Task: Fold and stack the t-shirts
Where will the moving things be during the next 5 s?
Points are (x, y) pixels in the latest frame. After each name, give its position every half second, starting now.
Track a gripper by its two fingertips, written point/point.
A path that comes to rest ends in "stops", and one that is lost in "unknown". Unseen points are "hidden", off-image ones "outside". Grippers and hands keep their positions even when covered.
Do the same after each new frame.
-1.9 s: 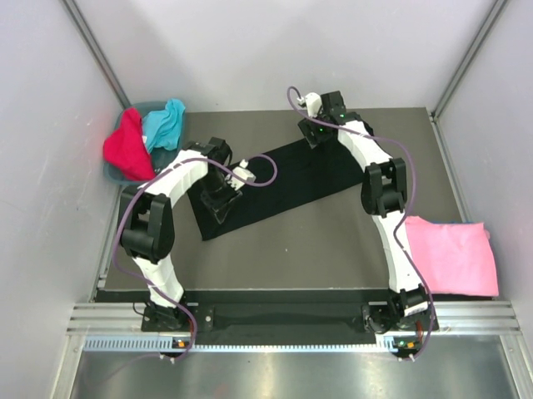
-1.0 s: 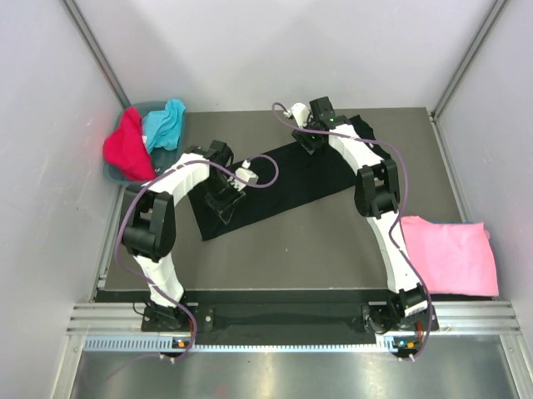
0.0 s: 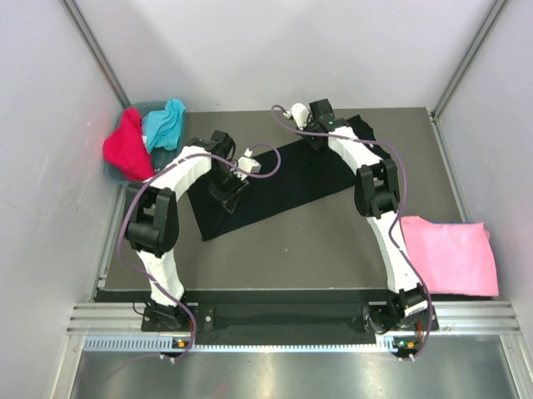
black t-shirt: (292, 177) (292, 177) (292, 177) (292, 177) (292, 177) (292, 177) (296, 180) (290, 201) (289, 210) stops
robot's left gripper: (229, 208)/(233, 212) (227, 208)/(231, 212) (226, 209)/(230, 213) (215, 196)/(226, 212) (209, 219)/(214, 233) (213, 228)/(219, 242) (217, 236)/(217, 236) (237, 282)/(237, 282) (252, 297)/(252, 297) (256, 301)/(256, 301) (261, 301)/(261, 301)
robot's right gripper: (310, 143)/(311, 142) (308, 138)/(308, 138) (302, 136)/(302, 135) (303, 124)/(318, 114) (329, 104)/(348, 97) (342, 111)/(361, 106) (359, 105)/(378, 102) (359, 142)/(375, 143) (366, 160)/(381, 161) (369, 167)/(383, 168) (366, 167)/(366, 168)

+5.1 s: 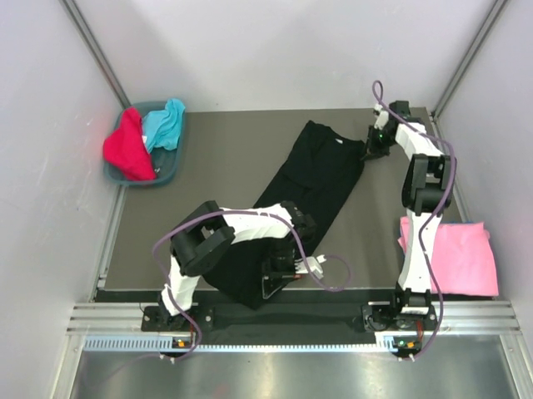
black t-shirt: (288, 214) (289, 209) (293, 206) (295, 203) (296, 203) (296, 203) (296, 203) (296, 203) (296, 203) (296, 201) (296, 187)
robot's left gripper: (266, 298)/(266, 298) (298, 286)/(298, 286) (314, 281)/(314, 281) (320, 277)/(321, 278) (294, 201)/(303, 215) (240, 224)/(256, 213) (234, 267)/(249, 257) (241, 281)/(253, 275) (252, 282)/(262, 277) (257, 279)/(257, 279) (255, 232)/(255, 232)
robot's right gripper: (361, 159)/(361, 159) (328, 138)/(329, 138) (330, 129)/(330, 129) (328, 122)/(332, 122) (349, 128)/(363, 130) (337, 212)/(348, 214) (330, 271)/(338, 274) (328, 281)/(335, 283) (326, 278)/(333, 281) (325, 288)/(328, 289) (321, 246)/(321, 246)

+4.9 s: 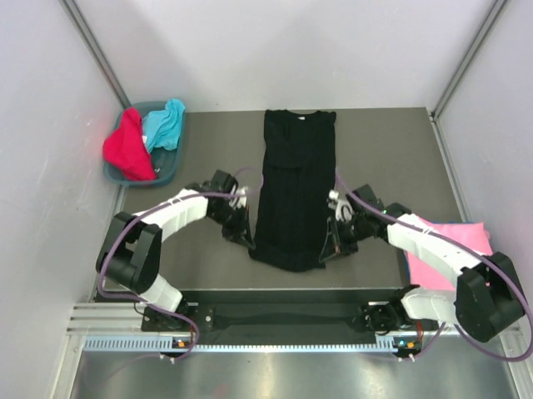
black t-shirt: (296, 190) (297, 171) (297, 170) (297, 165) (297, 165) (297, 165) (297, 165) (297, 165) (300, 165) (303, 171) (306, 174)
robot's left gripper: (254, 248)/(254, 248) (260, 195)/(260, 195) (263, 180)/(263, 180) (252, 169)/(271, 169) (237, 192)/(255, 186) (247, 219)/(264, 207) (261, 217)/(273, 209) (264, 214)/(267, 212) (264, 206)/(264, 206) (265, 202)/(265, 202) (268, 202)/(268, 202)
robot's right gripper: (322, 259)/(322, 259) (335, 212)/(335, 212) (335, 193)/(335, 193) (330, 172)/(336, 174) (334, 204)/(345, 210) (327, 215)/(337, 221) (324, 218)/(334, 225) (328, 219)/(329, 219) (334, 216)/(334, 216) (338, 215)/(338, 215) (342, 214)/(342, 214)

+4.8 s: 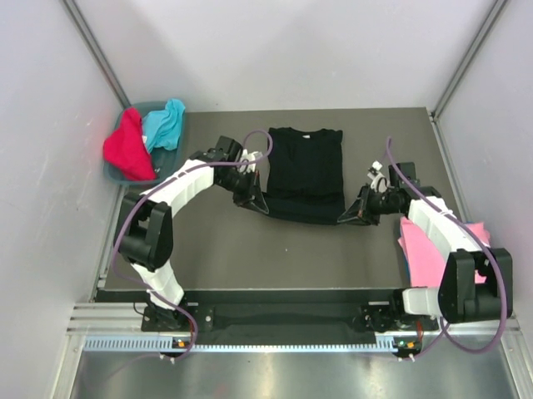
black t-shirt: (306, 176) (307, 170) (308, 165) (308, 161) (309, 158) (309, 158) (309, 158) (309, 158) (315, 166) (335, 188) (359, 211)
robot's left gripper: (267, 212)/(267, 212) (270, 189)/(270, 189) (278, 187)/(278, 187) (279, 144)/(279, 144) (260, 135)/(278, 133) (290, 158)/(296, 155) (294, 177)/(300, 173) (294, 178)/(300, 174) (280, 167)/(291, 164) (244, 130)/(253, 127) (251, 135)/(258, 132)
robot's right gripper: (341, 220)/(341, 220) (344, 199)/(344, 199) (351, 187)/(351, 187) (345, 132)/(345, 132) (344, 125)/(356, 131) (340, 152)/(351, 160) (335, 150)/(343, 159) (322, 155)/(327, 161) (327, 164)/(327, 164) (356, 188)/(357, 189) (375, 211)/(376, 211)

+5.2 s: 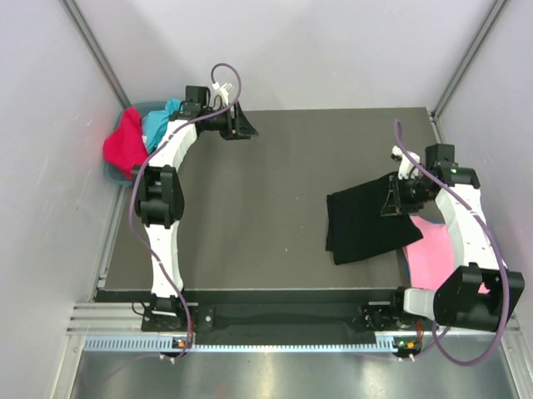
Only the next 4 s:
black t-shirt: (371, 219) (397, 232) (424, 236) (439, 235) (439, 247) (444, 246) (448, 245) stops
robot's left gripper: (251, 137)/(259, 134) (252, 134)/(259, 131) (255, 137)/(262, 134) (257, 135)/(264, 132) (258, 137)/(264, 133) (261, 143)/(267, 139) (264, 148)/(272, 146) (250, 144)/(264, 144) (218, 122)/(242, 127)
robot's right gripper: (386, 213)/(387, 213) (409, 224)/(410, 224) (438, 232)/(439, 232) (460, 229)/(462, 229) (469, 253)/(470, 254) (476, 255)/(477, 255) (488, 226)/(508, 224) (435, 190)/(473, 183) (354, 146)/(380, 138)

